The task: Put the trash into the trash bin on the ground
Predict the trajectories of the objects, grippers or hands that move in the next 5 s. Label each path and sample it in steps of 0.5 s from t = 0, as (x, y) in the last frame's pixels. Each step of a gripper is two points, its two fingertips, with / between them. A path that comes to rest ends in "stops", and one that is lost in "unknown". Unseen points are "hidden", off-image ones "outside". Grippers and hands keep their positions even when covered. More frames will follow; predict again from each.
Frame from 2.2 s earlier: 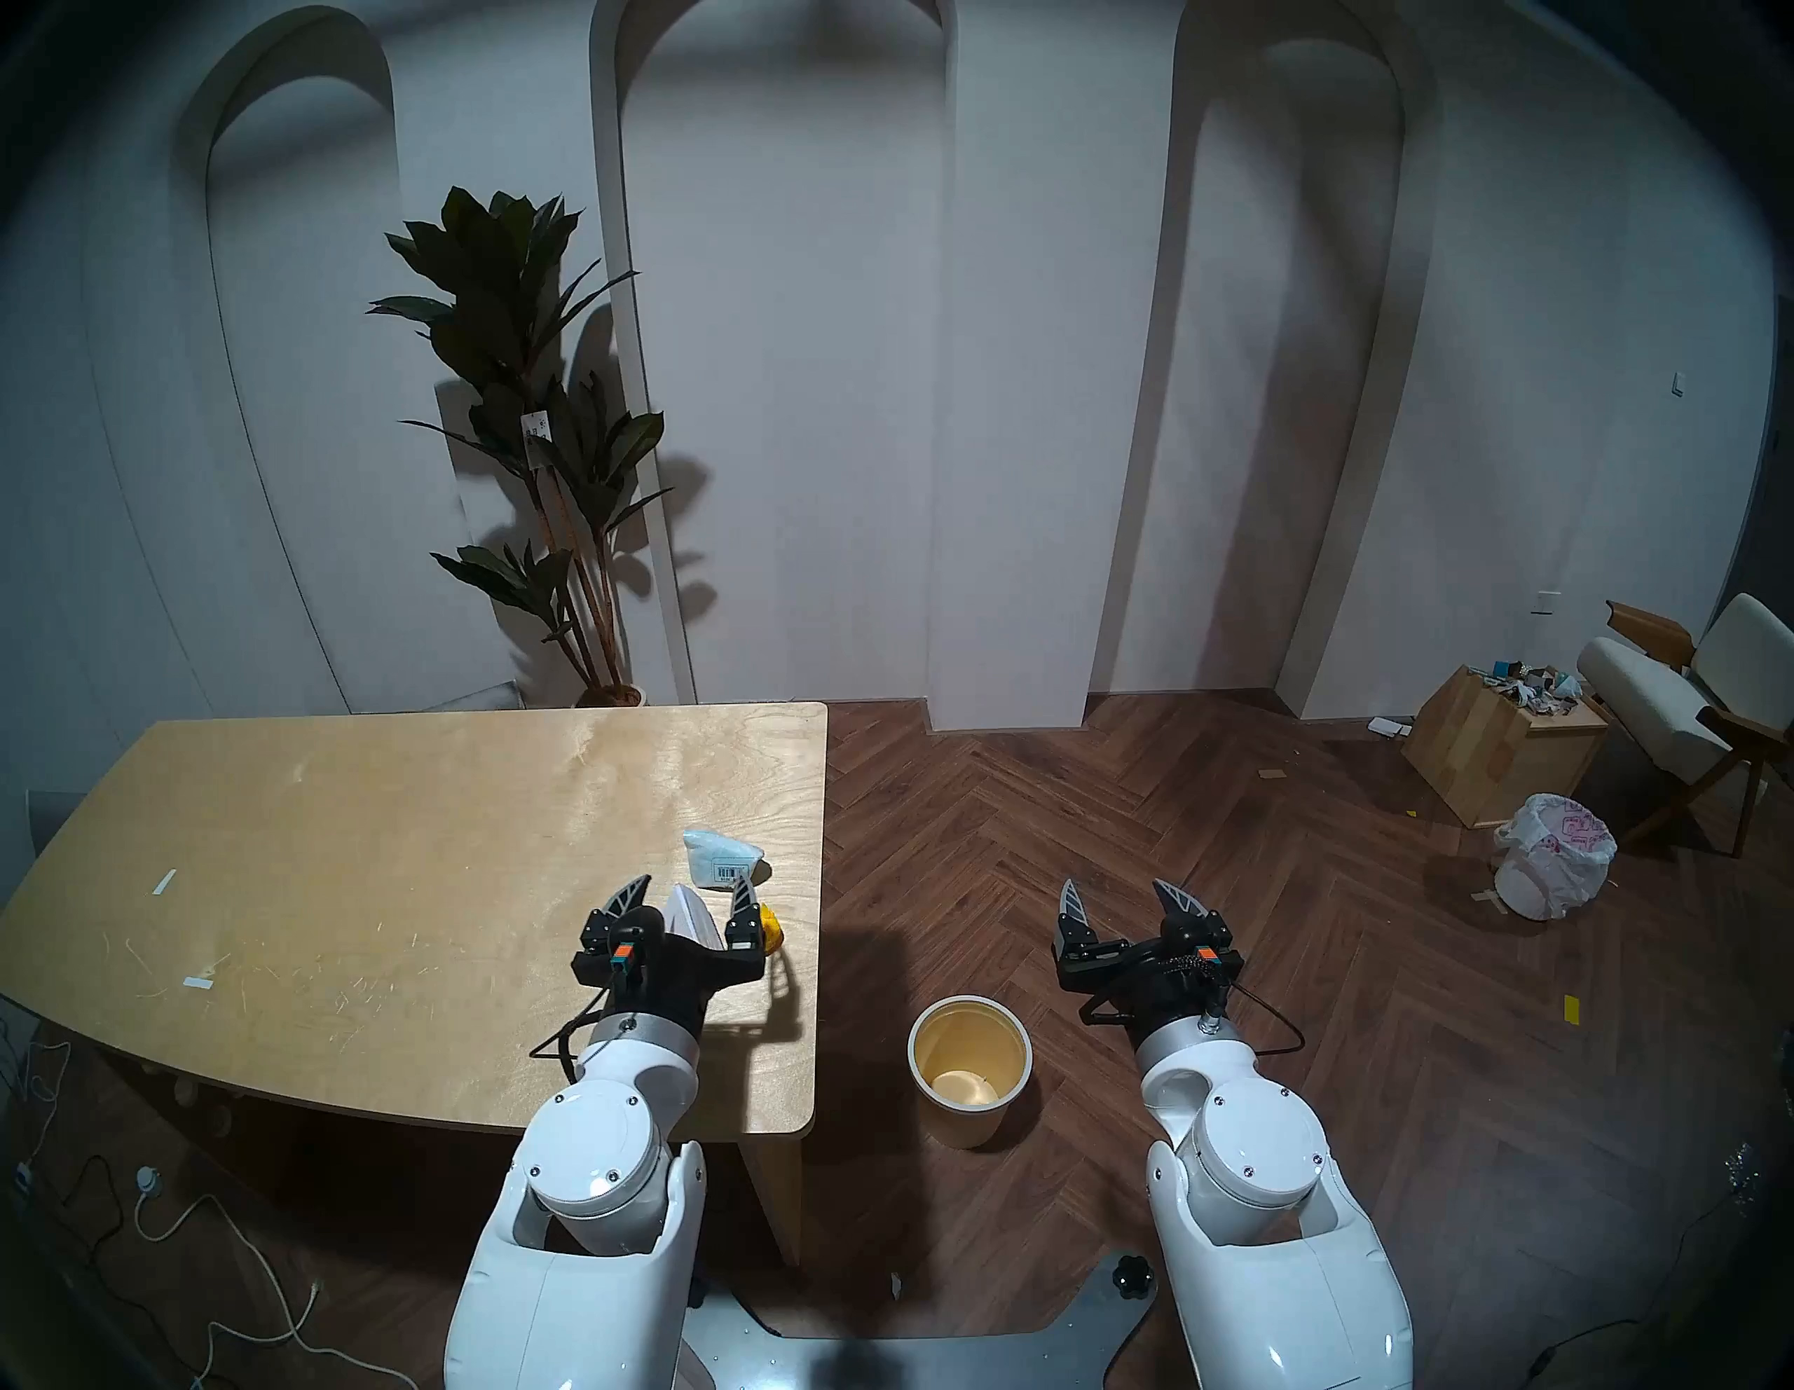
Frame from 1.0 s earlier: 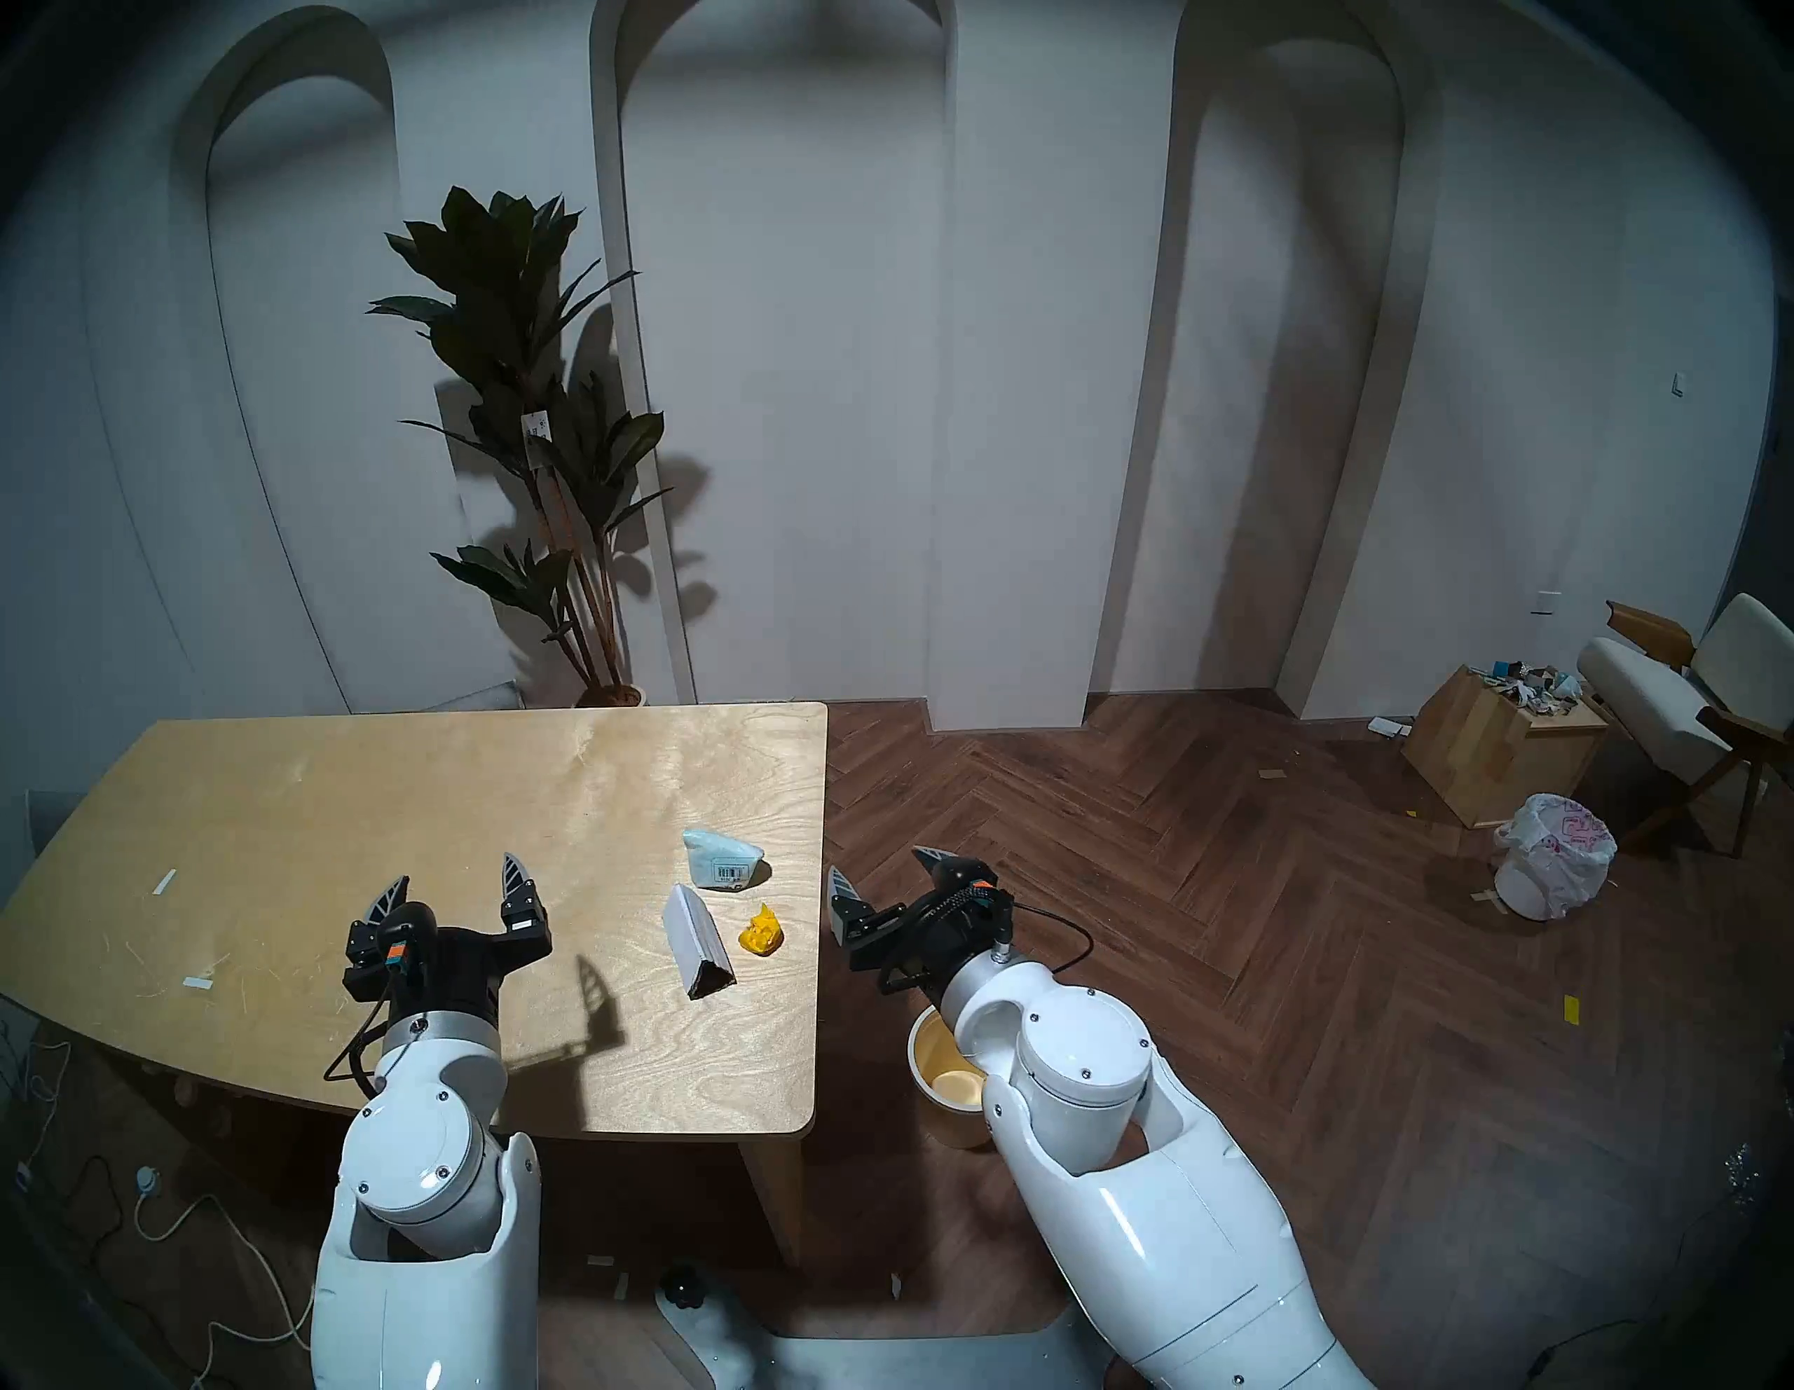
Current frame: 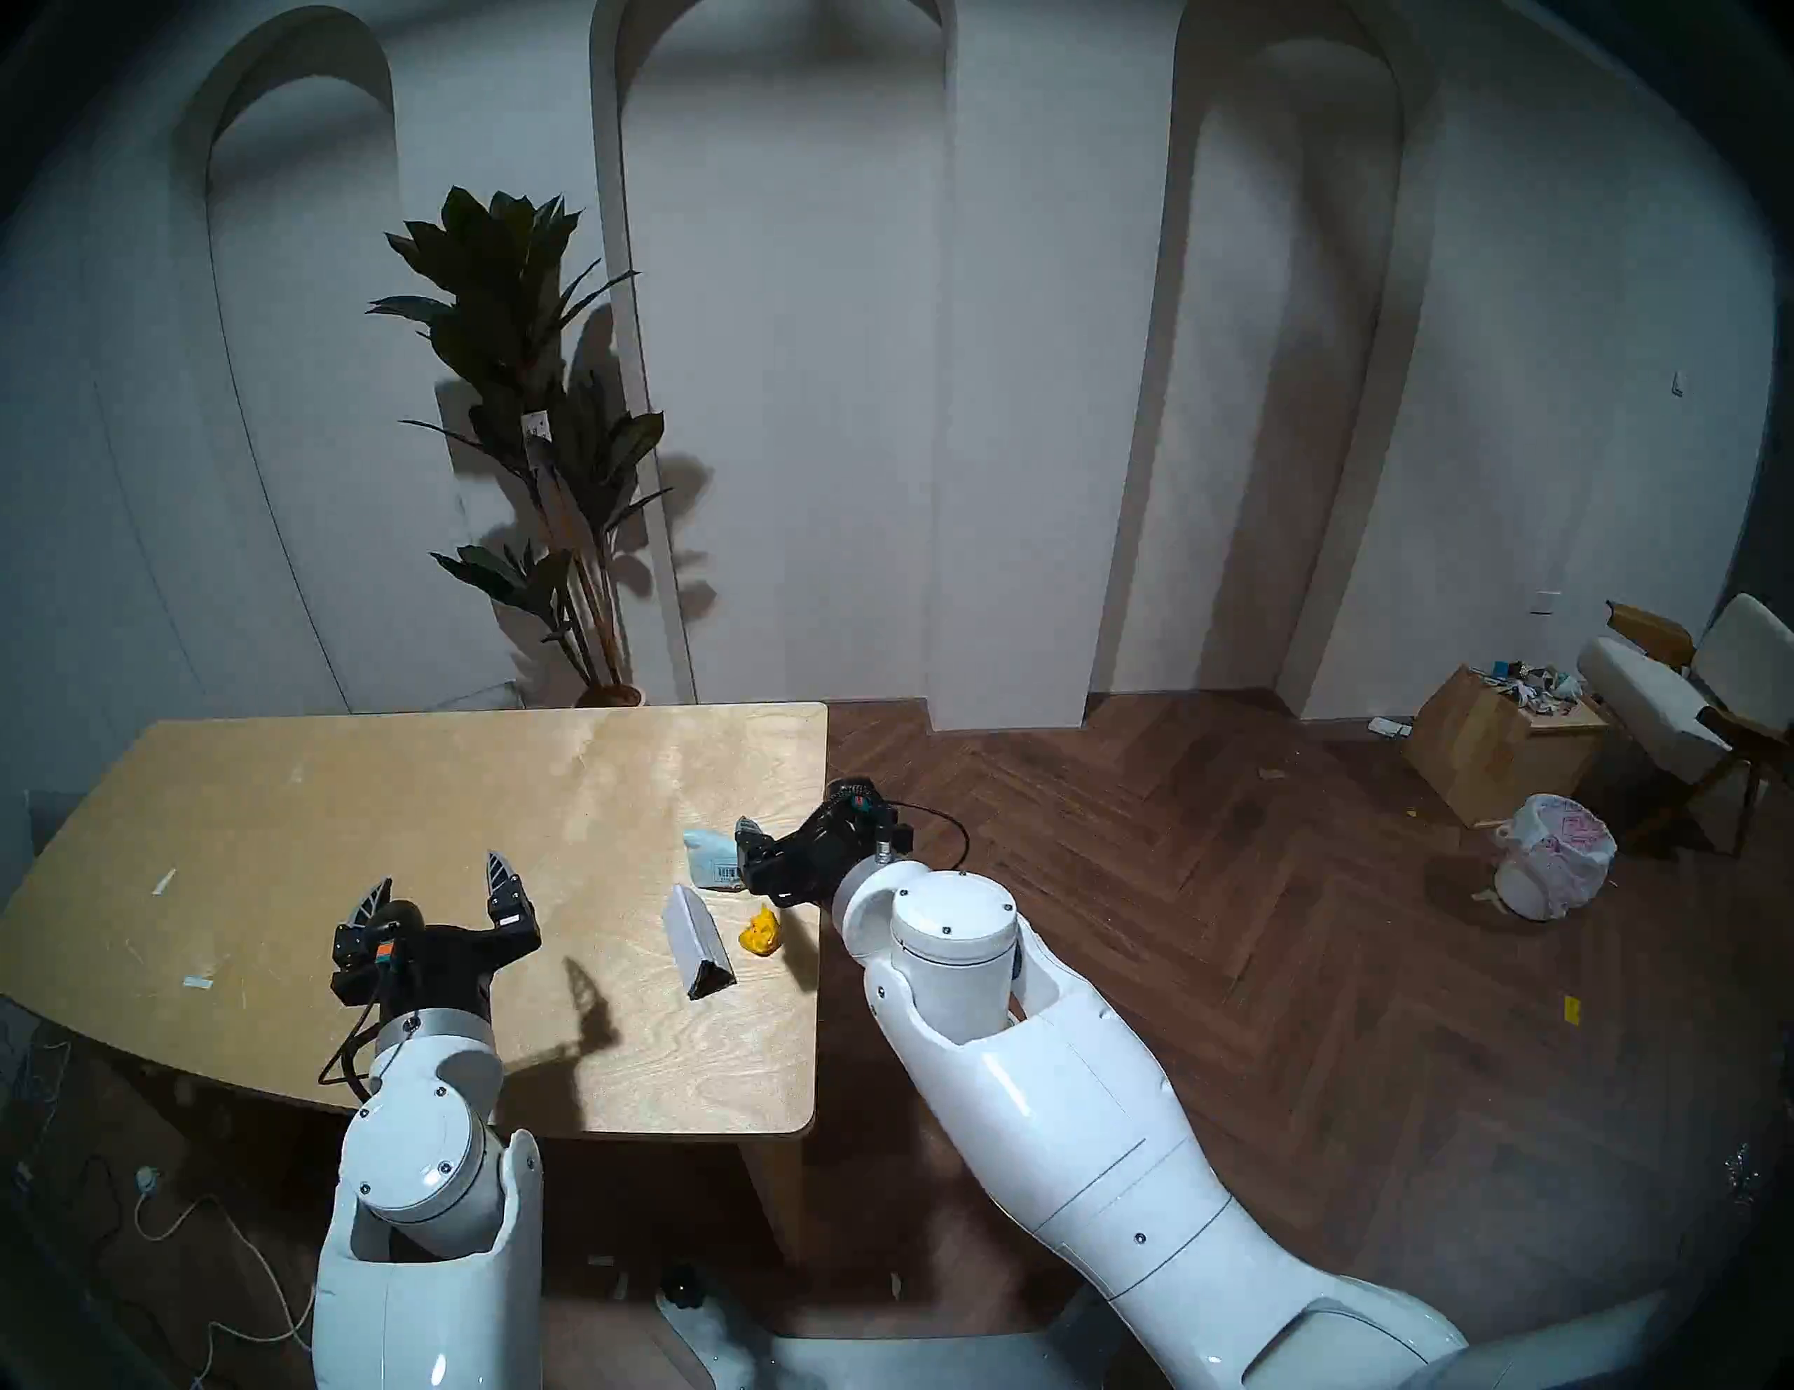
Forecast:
light blue packet: (720, 857) (720, 857) hidden (720, 855) (722, 846) (726, 799) (767, 737) (859, 743) (917, 773) (941, 791) (954, 800)
robot's left gripper: (378, 889)/(476, 861) (357, 907)/(454, 875) (332, 931)/(430, 895) stops
robot's right gripper: (811, 807)/(733, 825) (773, 820)/(697, 837) (754, 832)/(680, 846) (745, 850)/(672, 856) (749, 855)/(677, 859) (719, 819)/(710, 819) (727, 737)/(721, 736) (851, 745)/(846, 744) (922, 801)/(917, 800) (936, 809)/(933, 808) (945, 811)/(942, 811)

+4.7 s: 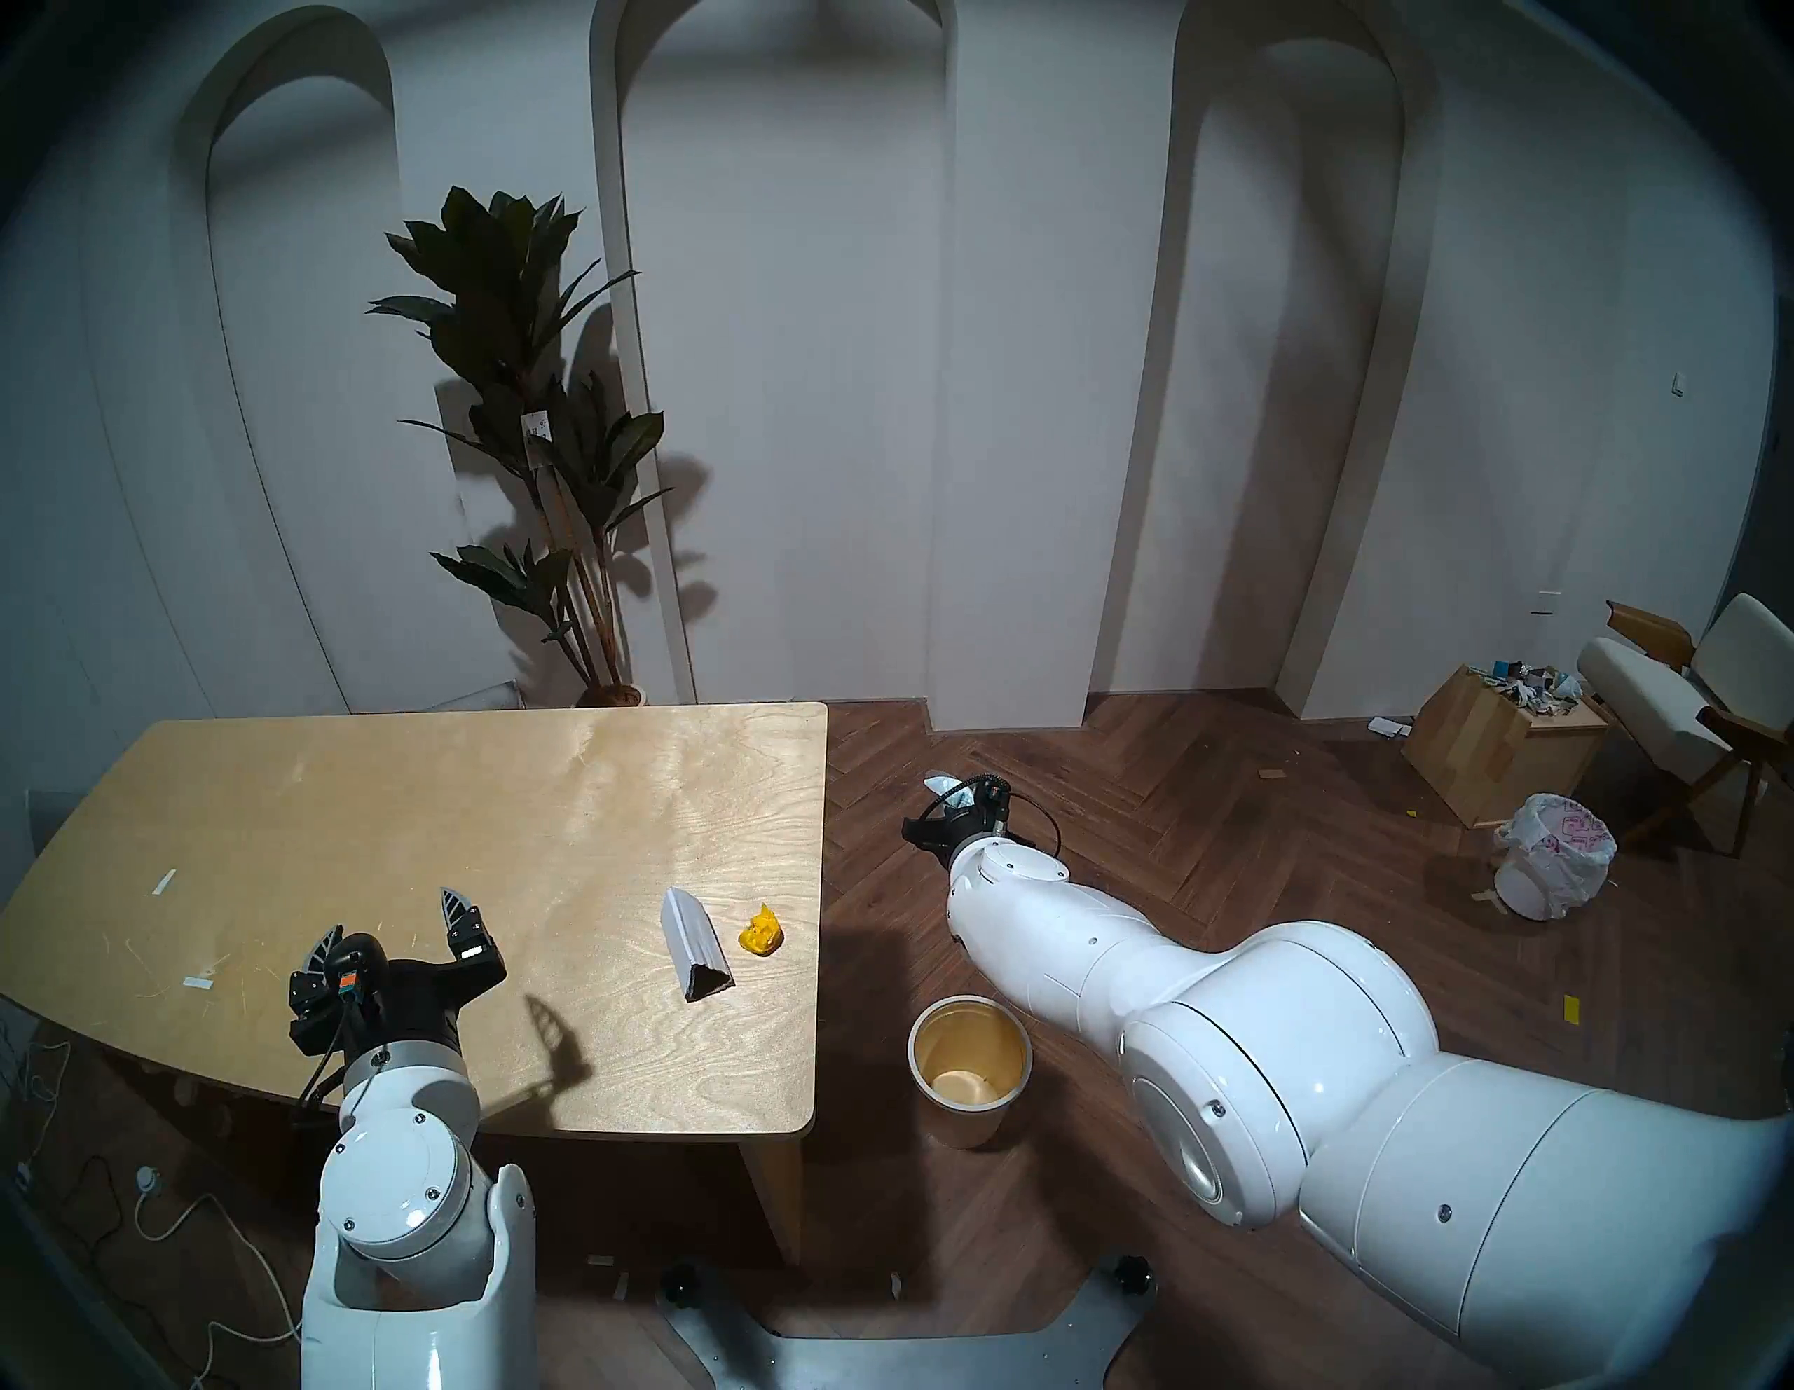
light blue packet: (950, 799) (957, 801) (963, 804) (967, 806) (970, 810) (947, 1076) hidden hidden hidden hidden hidden
robot's left gripper: (328, 937)/(429, 900) (329, 937)/(429, 900) (329, 936)/(429, 900) (329, 936)/(429, 900) (329, 936)/(429, 900) (329, 936)/(429, 899) (329, 935)/(429, 899) (361, 902)/(462, 870) (417, 871)/(517, 844) (452, 852)/(551, 828) (467, 845)/(566, 824)
robot's right gripper: (940, 810)/(937, 810) (949, 813)/(946, 812) (957, 815)/(954, 814) (962, 816)/(957, 815) (974, 821)/(952, 818) (997, 833)/(935, 824) (992, 822)/(931, 813) (1012, 762)/(950, 756) (1049, 798)/(989, 792) (1093, 817)/(1033, 811) (1118, 800)/(1058, 795)

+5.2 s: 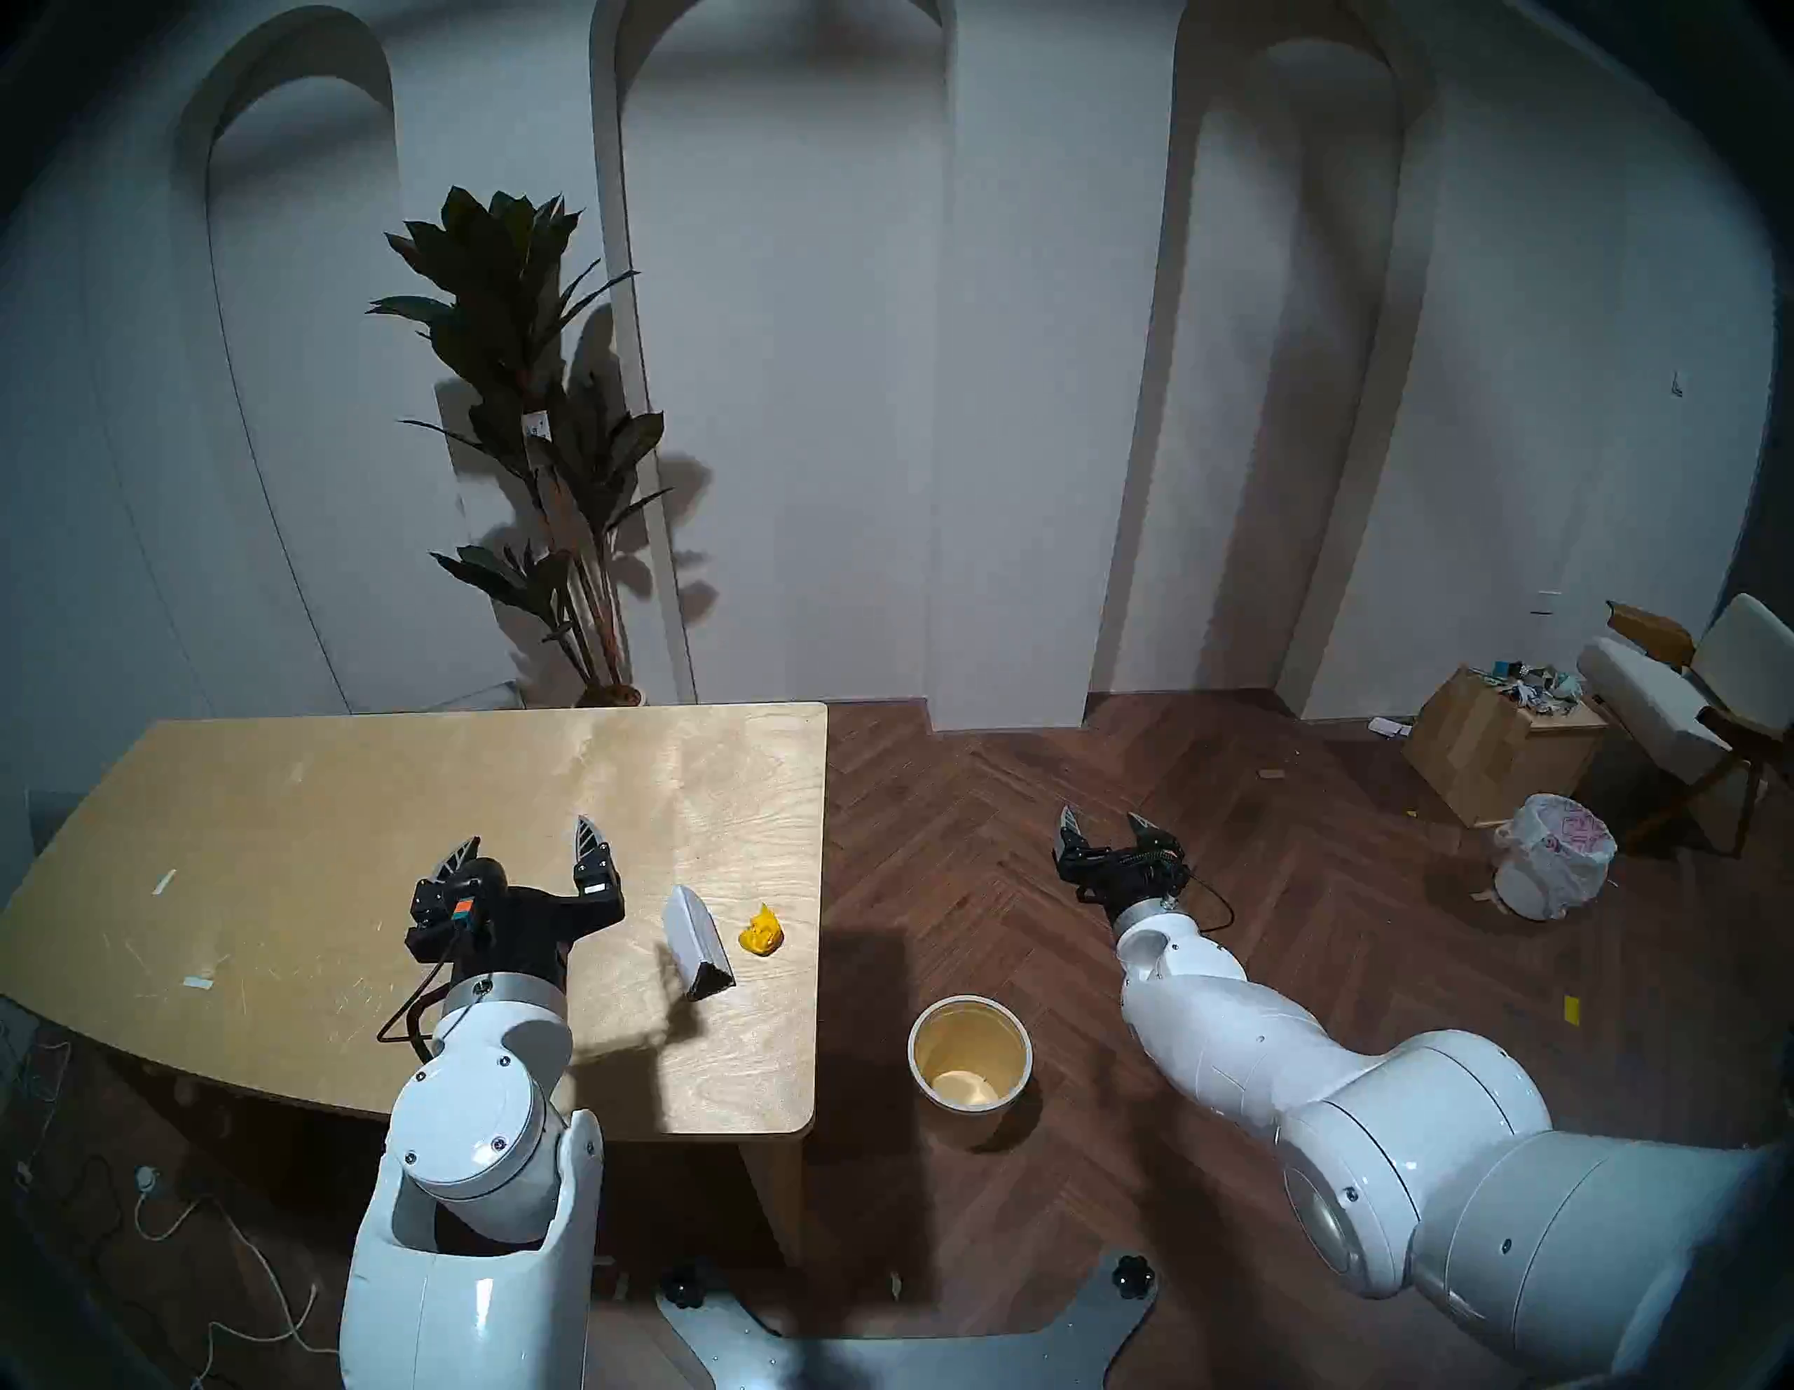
robot's left gripper: (469, 846)/(568, 826) (488, 843)/(586, 825) (520, 840)/(617, 825) (556, 841)/(652, 830) (583, 852)/(676, 843) (606, 867)/(697, 860) (619, 885)/(708, 880) (626, 890)/(714, 885) (623, 898)/(711, 893) (618, 914)/(705, 910) (632, 931)/(717, 927)
robot's right gripper: (1115, 812)/(1055, 808) (1109, 871)/(1050, 868) (1085, 931)/(1028, 931) (1066, 964)/(1009, 969) (1050, 984)/(994, 992) (1043, 996)/(988, 1007) (1043, 1003)/(989, 1018) (1065, 973)/(1011, 992) (1104, 930)/(1051, 949) (1123, 894)/(1070, 916) (1132, 874)/(1080, 900)

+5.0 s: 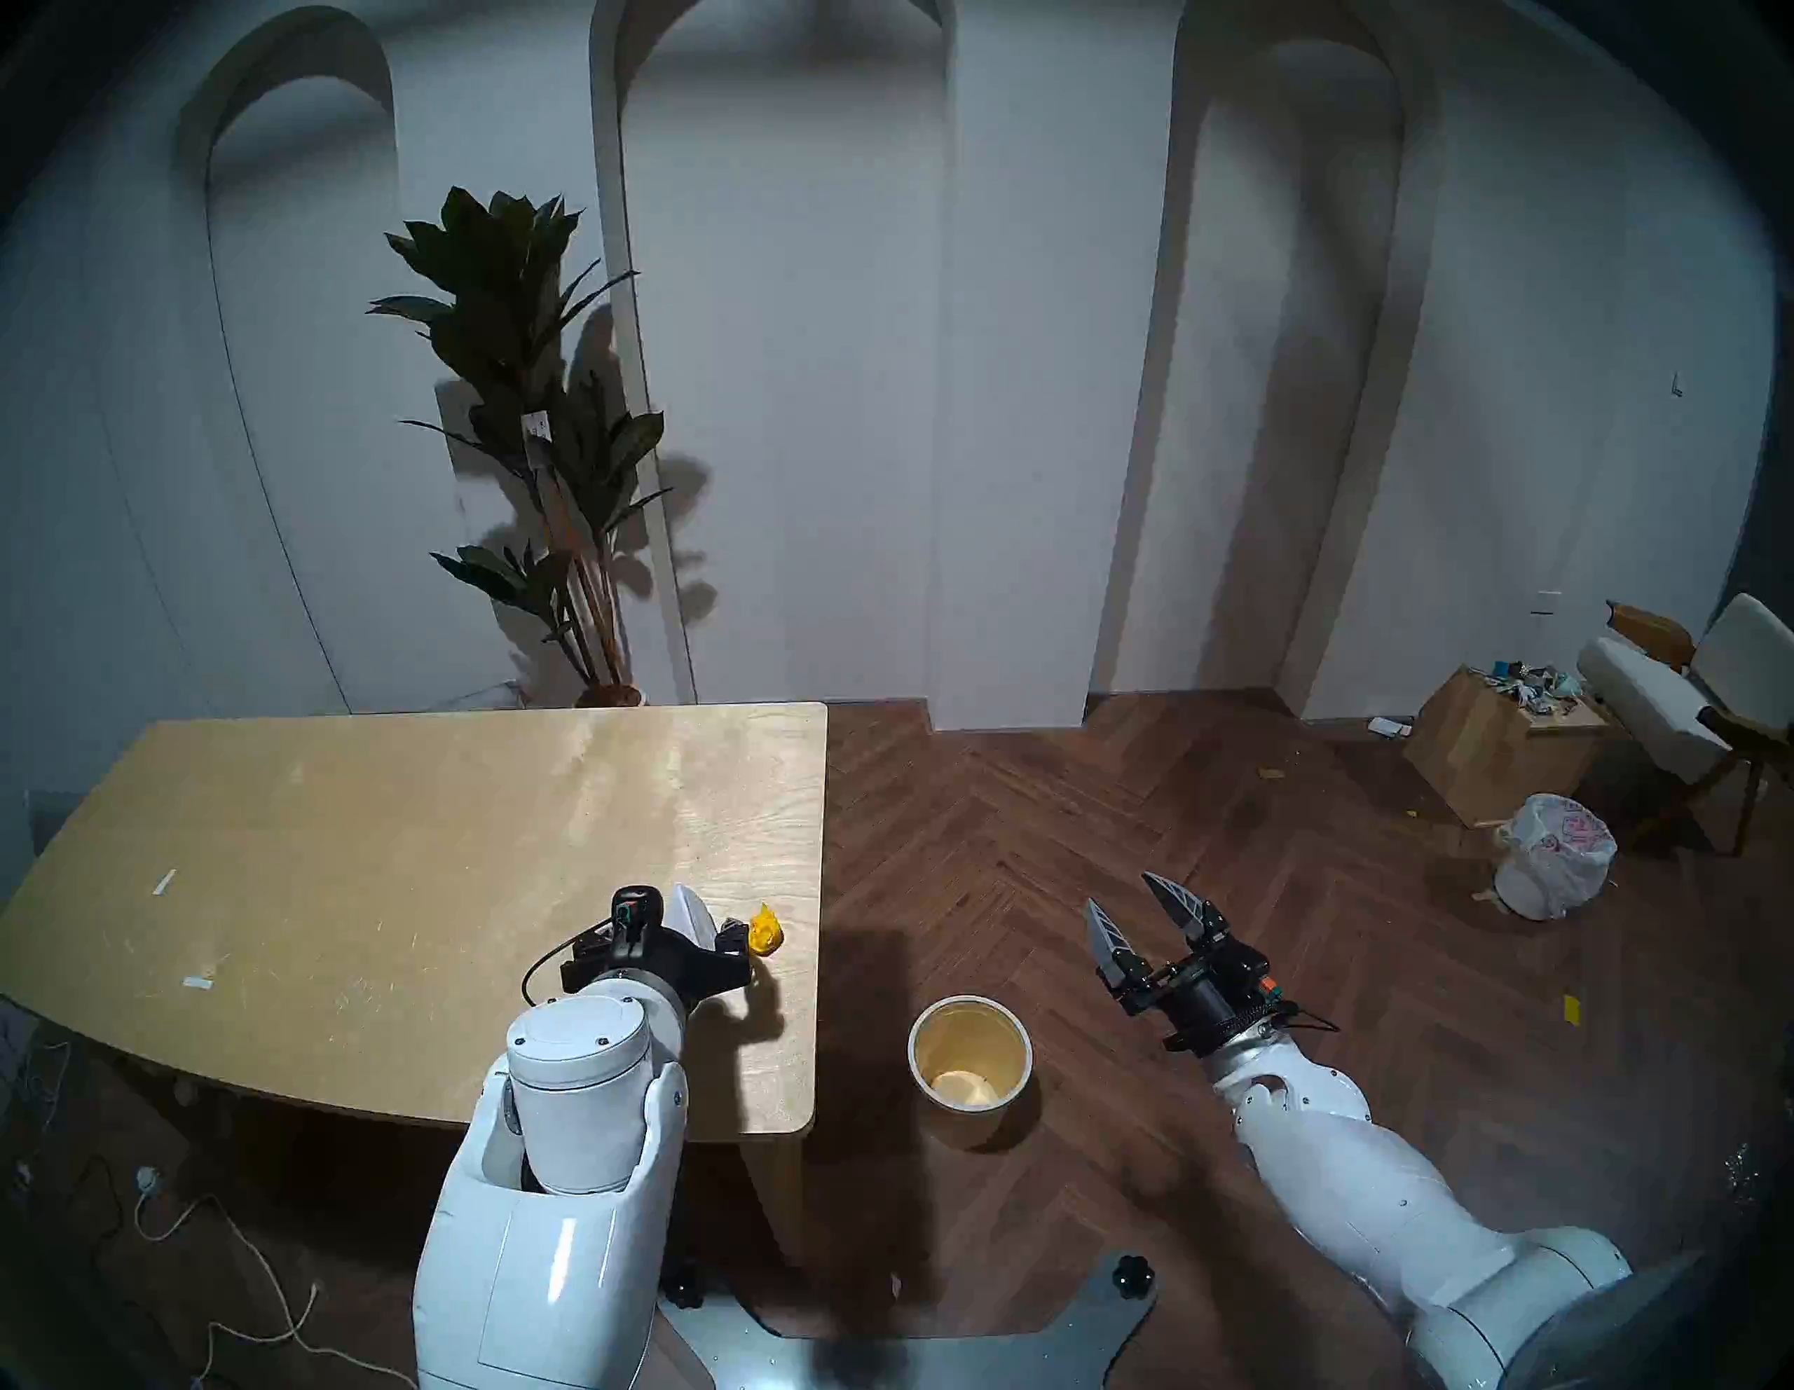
white folded carton: (695, 939) (698, 936) (709, 919) (689, 889) (718, 813) (816, 772) (914, 782) (962, 802) (989, 814) (1001, 818) (1004, 820)
robot's left gripper: (632, 931)/(717, 927) (653, 947)/(736, 944) (683, 940)/(711, 939) (667, 910)/(669, 910) (697, 828)/(700, 828) (804, 785)/(806, 785) (900, 797)/(903, 797) (962, 818)/(964, 819) (976, 823)/(978, 823) (990, 829)/(992, 829) (991, 829)/(993, 829)
robot's right gripper: (1132, 874)/(1080, 900) (1152, 855)/(1100, 884) (1230, 831)/(1176, 856) (1338, 836)/(1281, 852) (1409, 894)/(1354, 898) (1452, 933)/(1400, 929) (1453, 948)/(1406, 937) (1434, 1009)/(1394, 987) (1424, 1013)/(1386, 987) (1403, 1034)/(1367, 1006) (1370, 1064)/(1337, 1035)

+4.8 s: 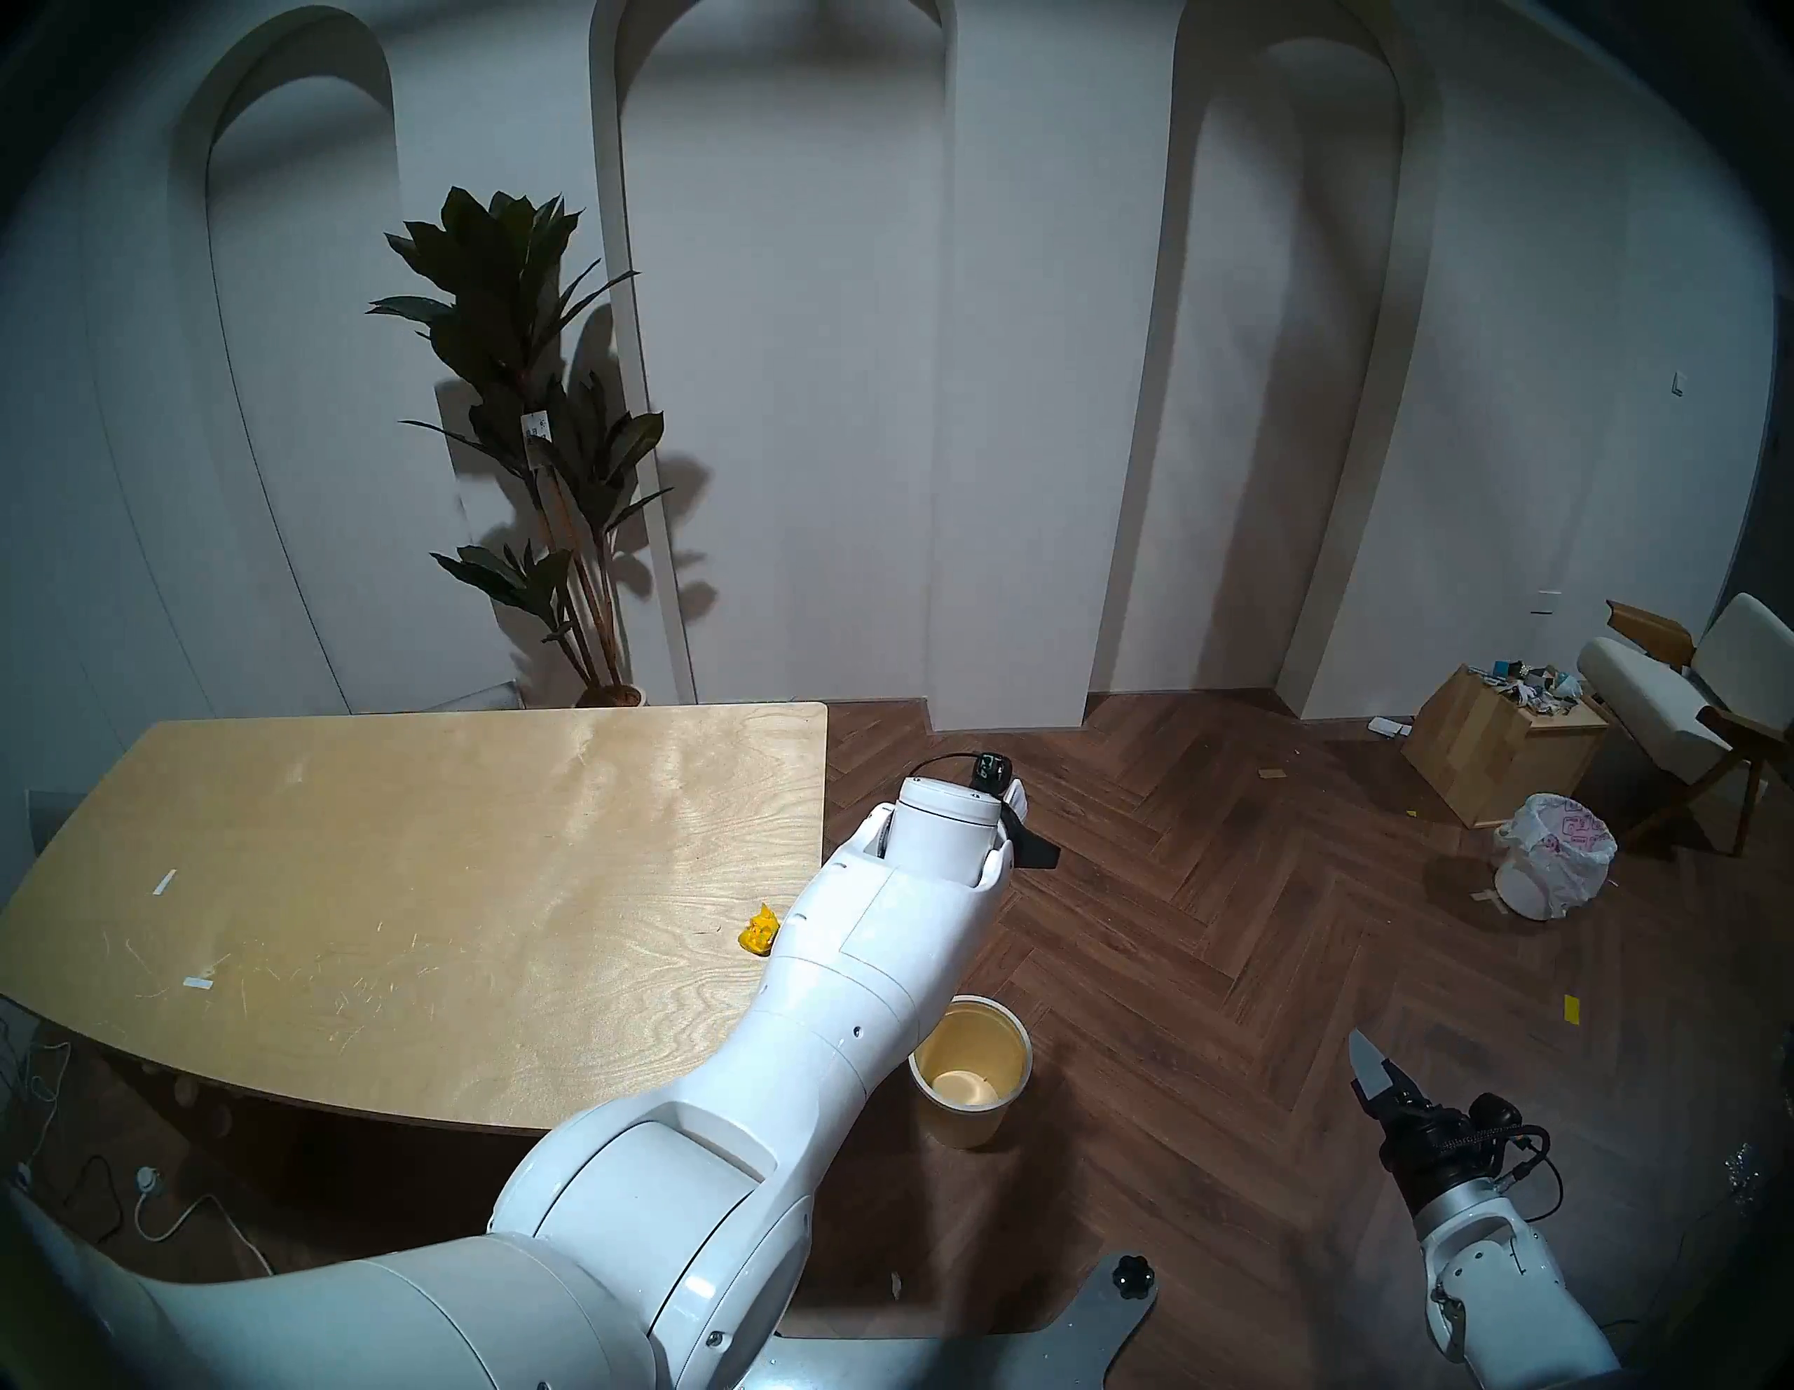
white folded carton: (1006, 821) (1001, 819) (998, 818) (1000, 816) (1006, 811) (1009, 810) (1007, 813) (1004, 816) (998, 837) (983, 942) (967, 1048)
robot's left gripper: (994, 831)/(996, 832) (985, 825)/(987, 826) (984, 827)/(986, 827) (987, 822)/(989, 823) (992, 818)/(994, 818) (997, 813)/(999, 814) (995, 820)/(997, 821) (990, 820)/(992, 821) (985, 820)/(987, 821) (958, 809)/(1007, 826) (949, 799)/(1012, 821)
robot's right gripper: (1381, 1054)/(1347, 1025) (1356, 1075)/(1324, 1045) (1342, 1087)/(1311, 1057) (1330, 1096)/(1302, 1065) (1342, 1075)/(1316, 1042) (1343, 1042)/(1317, 1010) (1339, 1044)/(1313, 1010) (1333, 1044)/(1308, 1009) (1326, 1040)/(1301, 1004) (1319, 1034)/(1294, 997) (1311, 1027)/(1286, 989)

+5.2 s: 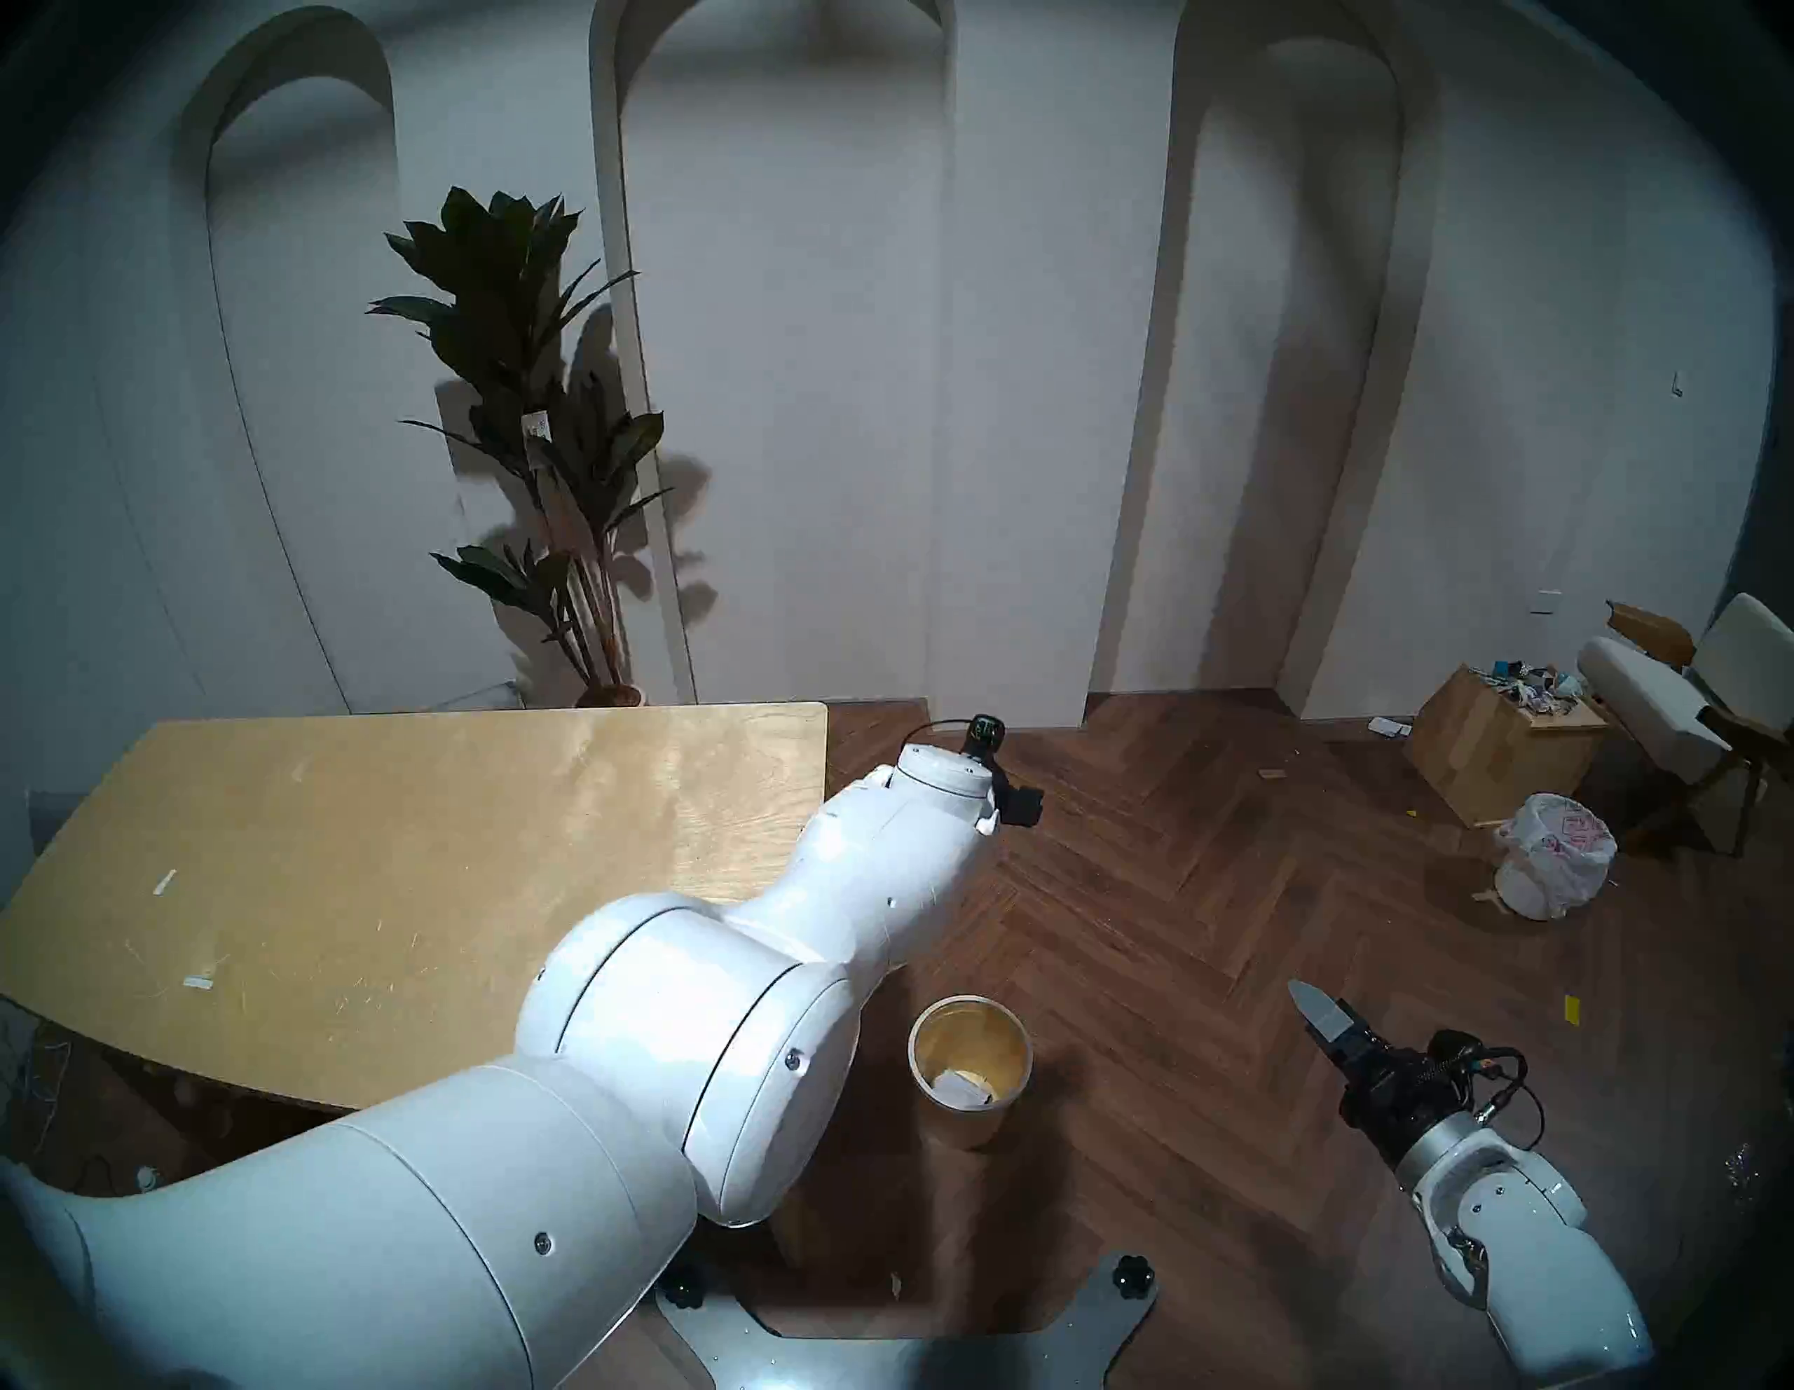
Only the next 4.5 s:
robot's left gripper: (950, 769)/(1012, 792) (865, 619)/(929, 639) (684, 530)/(753, 541) (569, 542)/(642, 548) (459, 589)/(533, 589) (357, 590)/(434, 584) (302, 584)/(381, 575) (282, 596)/(361, 587) (284, 621)/(364, 613) (288, 638)/(369, 630)
robot's right gripper: (1305, 1016)/(1280, 979) (1209, 979)/(1180, 947) (1073, 956)/(1040, 933) (981, 944)/(938, 936) (930, 956)/(876, 957) (915, 968)/(852, 978) (898, 967)/(828, 982) (889, 970)/(814, 991) (864, 970)/(784, 999) (852, 957)/(770, 991)

